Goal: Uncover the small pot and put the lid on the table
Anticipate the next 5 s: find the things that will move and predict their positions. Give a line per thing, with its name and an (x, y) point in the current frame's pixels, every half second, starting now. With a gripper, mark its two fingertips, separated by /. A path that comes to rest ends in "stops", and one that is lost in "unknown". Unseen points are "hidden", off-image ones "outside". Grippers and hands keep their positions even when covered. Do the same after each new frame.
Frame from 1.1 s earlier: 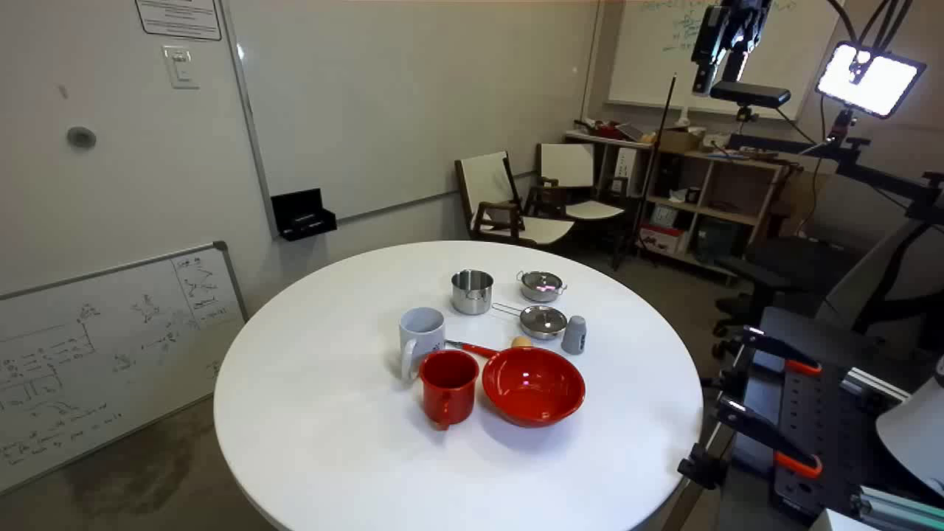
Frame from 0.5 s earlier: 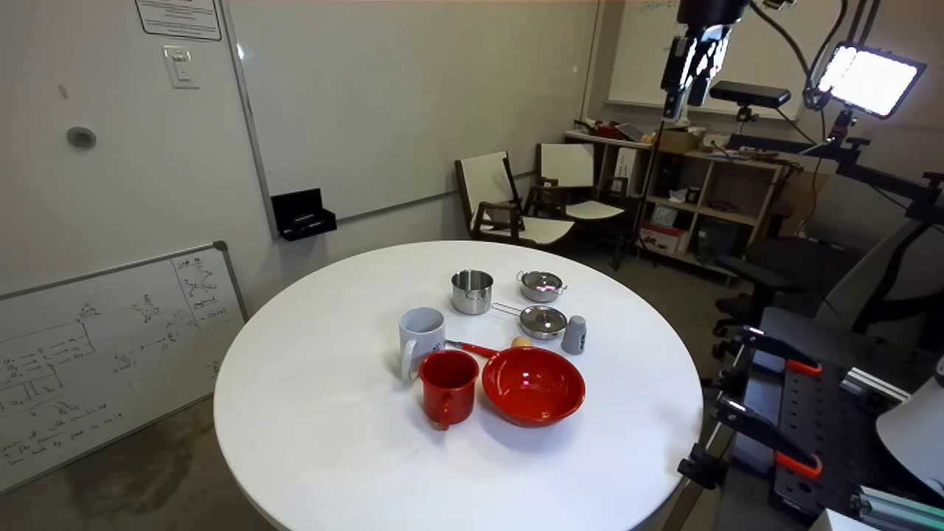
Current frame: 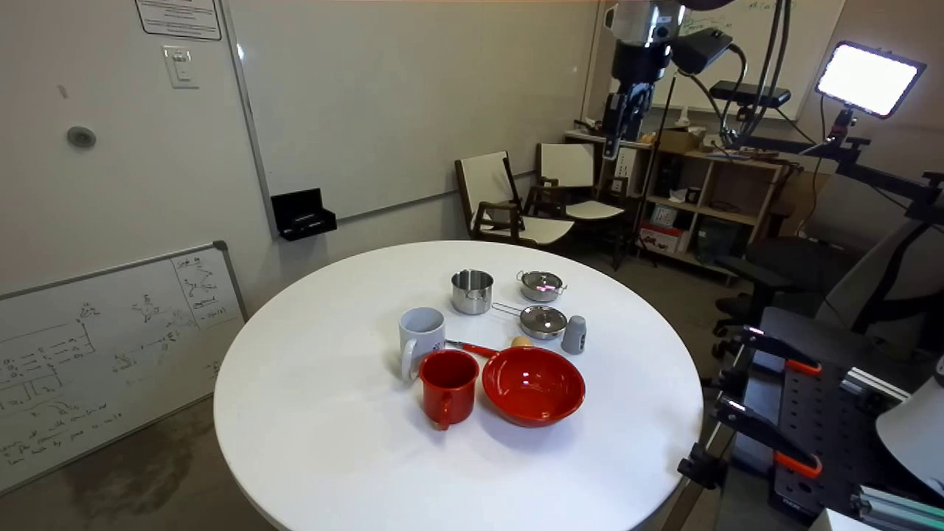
gripper: (630, 137)/(610, 156) (599, 163)/(579, 181) (599, 163)/(579, 181) (586, 201)/(566, 215) (568, 226)/(548, 239) (561, 245)/(542, 258) (562, 260)/(542, 272) (557, 264)/(538, 276) (553, 270)/(538, 279) (547, 274)/(542, 276) (548, 269)/(544, 271)

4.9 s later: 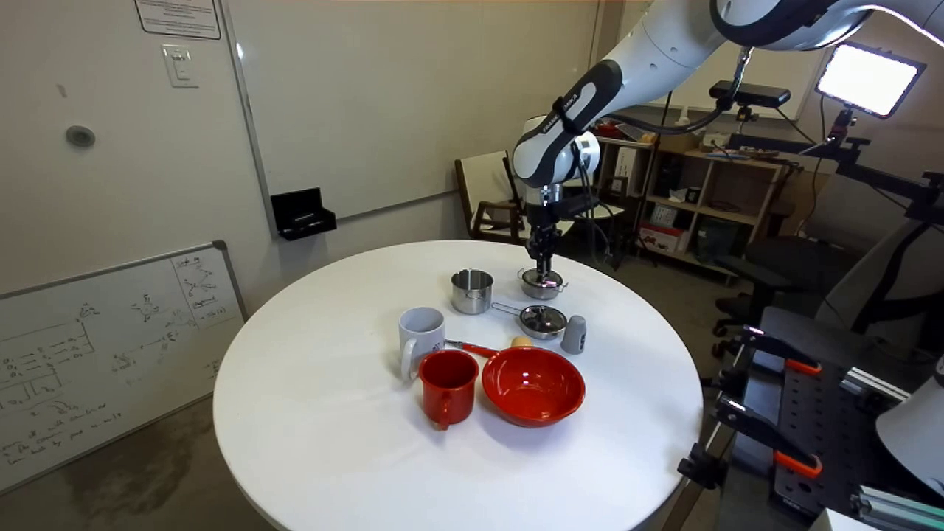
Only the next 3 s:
small round steel lid: (543, 277) (557, 257) (586, 268) (595, 292) (594, 306) (589, 312) (587, 313)
gripper: (548, 271)/(544, 273) (562, 250)/(557, 251) (591, 262)/(585, 263) (601, 284)/(595, 286) (599, 300)/(592, 301) (594, 304)/(587, 305) (600, 299)/(576, 302)

